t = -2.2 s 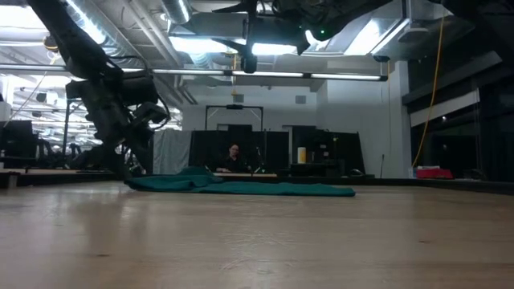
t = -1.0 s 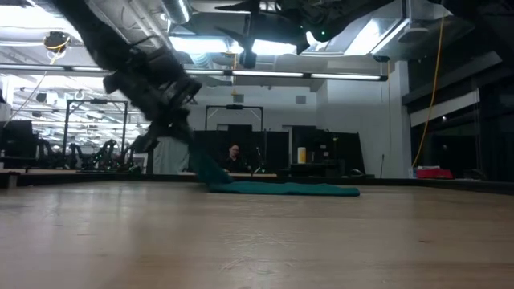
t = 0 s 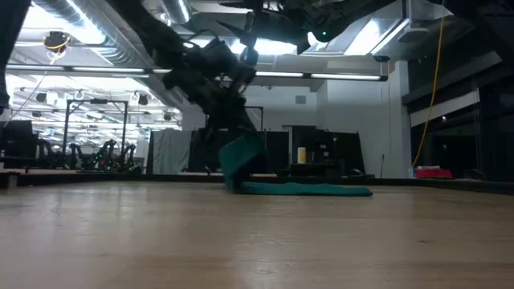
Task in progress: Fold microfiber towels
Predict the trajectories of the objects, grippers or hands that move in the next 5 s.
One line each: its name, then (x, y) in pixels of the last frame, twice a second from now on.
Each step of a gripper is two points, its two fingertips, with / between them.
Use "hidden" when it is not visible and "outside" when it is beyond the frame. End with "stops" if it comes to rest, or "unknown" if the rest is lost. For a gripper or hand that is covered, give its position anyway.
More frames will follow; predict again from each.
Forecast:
teal microfiber towel: (280, 178) (286, 178) (291, 178) (296, 179) (297, 180) stops
robot's left gripper: (253, 136)/(253, 136) (273, 135)/(273, 135) (269, 144)/(269, 144) (279, 137)/(286, 120) (276, 142)/(286, 121) (263, 159)/(274, 141) (254, 165)/(265, 148) (244, 175)/(255, 158) (243, 175)/(253, 159) (245, 171)/(254, 155) (246, 171)/(255, 153)
robot's right gripper: (220, 4)/(218, 21) outside/(231, 5) outside/(232, 6) outside/(235, 6) (250, 12)/(248, 28) (306, 100)/(314, 109) (343, 146)/(359, 158) (334, 154)/(351, 167) (326, 168)/(342, 180) (304, 158)/(321, 174) (317, 169)/(333, 180)

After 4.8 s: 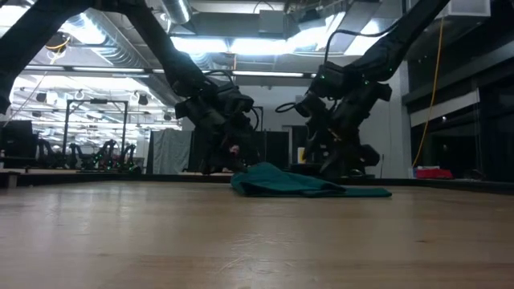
teal microfiber towel: (298, 183) (298, 183) (298, 183) (298, 183) (296, 178) (294, 167) (293, 169) (288, 172) (278, 175) (272, 175) (270, 174)
robot's left gripper: (245, 170)/(254, 153) (246, 171)/(255, 153) (247, 170)/(256, 153) (247, 170)/(256, 153) (247, 170)/(255, 153) (248, 167)/(255, 150) (250, 164)/(257, 147) (255, 166)/(262, 148) (243, 173)/(248, 159) (225, 181)/(229, 172) (224, 198)/(224, 198)
robot's right gripper: (303, 159)/(318, 173) (325, 172)/(344, 184) (332, 180)/(351, 190) (315, 184)/(325, 192) (310, 174)/(310, 174) (295, 139)/(295, 139) (297, 147)/(297, 147) (288, 150)/(288, 150) (273, 159)/(273, 159) (267, 155)/(267, 155) (257, 131)/(257, 131)

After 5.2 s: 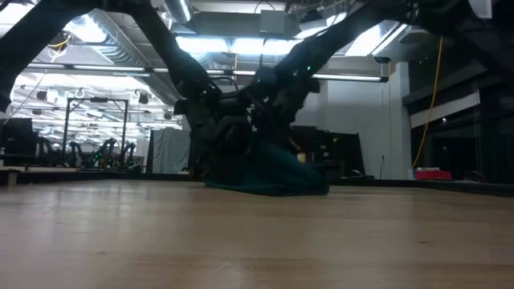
teal microfiber towel: (269, 173) (268, 173) (268, 170) (256, 177) (264, 180) (264, 180) (264, 180) (264, 180) (264, 180) (264, 179) (259, 174)
robot's left gripper: (224, 198)/(224, 198) (227, 198)/(227, 198) (229, 196)/(229, 196) (232, 197)/(232, 197) (235, 194)/(235, 194) (241, 142)/(244, 137) (227, 101)/(229, 96) (212, 96)/(214, 91) (208, 101)/(211, 96) stops
robot's right gripper: (254, 148)/(254, 149) (232, 137)/(241, 149) (238, 121)/(253, 141) (245, 97)/(254, 114) (257, 83)/(267, 101) (288, 100)/(296, 111) (285, 138)/(294, 150) (293, 159)/(305, 175) (283, 171)/(295, 187) (277, 177)/(281, 181) (265, 153)/(265, 154)

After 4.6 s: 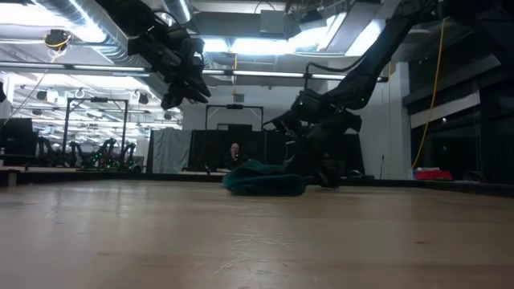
robot's left gripper: (207, 102)/(209, 97) (206, 102)/(209, 97) (206, 103)/(208, 98) (205, 103)/(208, 98) (205, 103)/(208, 98) (205, 103)/(208, 98) (206, 103)/(208, 98) (207, 104)/(209, 99) (247, 130)/(249, 125) (275, 149)/(277, 146) (224, 185)/(225, 185)
robot's right gripper: (278, 178)/(279, 179) (268, 154)/(268, 155) (270, 151)/(273, 155) (268, 147)/(276, 160) (275, 156)/(276, 158) (261, 135)/(261, 135) (254, 152)/(254, 153) (235, 118)/(242, 133) (237, 73)/(241, 93) (249, 59)/(252, 72) (251, 62)/(254, 75)

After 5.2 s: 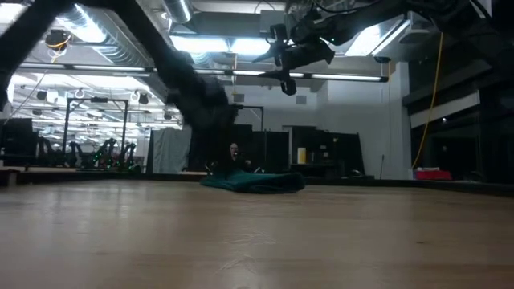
robot's left gripper: (229, 167)/(229, 167) (243, 143)/(243, 143) (223, 191)/(223, 191) (251, 135)/(251, 135) (272, 156)/(272, 155) (293, 168)/(293, 168) (257, 4)/(258, 3) outside outside outside outside
robot's right gripper: (251, 62)/(254, 75) (250, 59)/(252, 72) (248, 57)/(250, 68) (248, 56)/(250, 68) (250, 61)/(252, 73) (249, 43)/(250, 56) outside outside outside outside outside

